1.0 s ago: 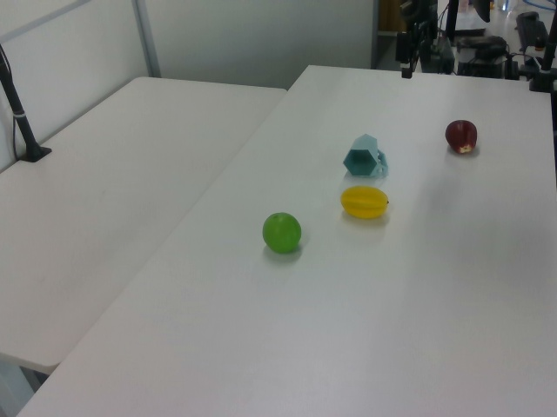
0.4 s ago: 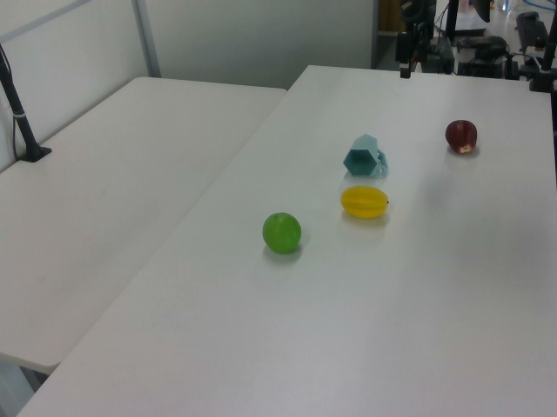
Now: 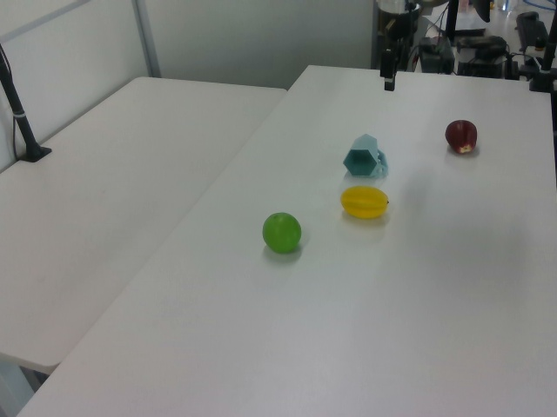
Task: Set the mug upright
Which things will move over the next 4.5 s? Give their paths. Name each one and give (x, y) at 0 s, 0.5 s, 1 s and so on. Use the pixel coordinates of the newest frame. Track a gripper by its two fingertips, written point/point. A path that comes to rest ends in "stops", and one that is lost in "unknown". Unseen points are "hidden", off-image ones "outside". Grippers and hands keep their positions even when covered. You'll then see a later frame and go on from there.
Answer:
teal hexagonal mug: (365, 156) (365, 156) (365, 156) (365, 156) (365, 153) (363, 150) (353, 152) (348, 164) (351, 168) (351, 168)
gripper: (406, 71)/(395, 91) (382, 92)/(373, 120) (373, 117)/(367, 146) (369, 136)/(364, 154) (367, 140)/(366, 145) (365, 133)/(364, 137) (362, 130)/(361, 131) (362, 144)/(361, 144) (371, 137)/(359, 148) (388, 101)/(372, 115)

